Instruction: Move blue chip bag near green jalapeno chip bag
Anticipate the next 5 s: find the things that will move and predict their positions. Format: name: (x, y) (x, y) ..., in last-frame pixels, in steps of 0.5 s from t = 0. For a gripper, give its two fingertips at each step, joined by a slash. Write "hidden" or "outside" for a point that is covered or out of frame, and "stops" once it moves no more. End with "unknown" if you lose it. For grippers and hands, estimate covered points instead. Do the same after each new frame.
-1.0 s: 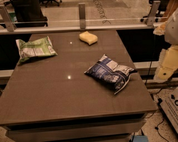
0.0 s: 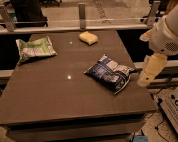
blue chip bag: (111, 73) (111, 73) (111, 73) (109, 71) (104, 66) (99, 60) (86, 49) (73, 44) (66, 48) (59, 53) (56, 55)
robot gripper: (142, 84)/(141, 39) (124, 89)/(126, 47) (114, 93)/(117, 55) (110, 88)/(113, 60) (104, 79)/(107, 58) (99, 67)/(101, 52) (86, 54)/(89, 41) (73, 50)/(76, 37) (66, 53)/(68, 41) (59, 58)/(61, 46) (56, 59)/(58, 48)

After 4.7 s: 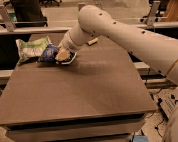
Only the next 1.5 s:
blue chip bag: (57, 54) (55, 55) (53, 55) (53, 56)
robot gripper: (57, 59)/(59, 48) (55, 60)/(57, 48) (53, 60)/(55, 49) (52, 65)/(56, 40)

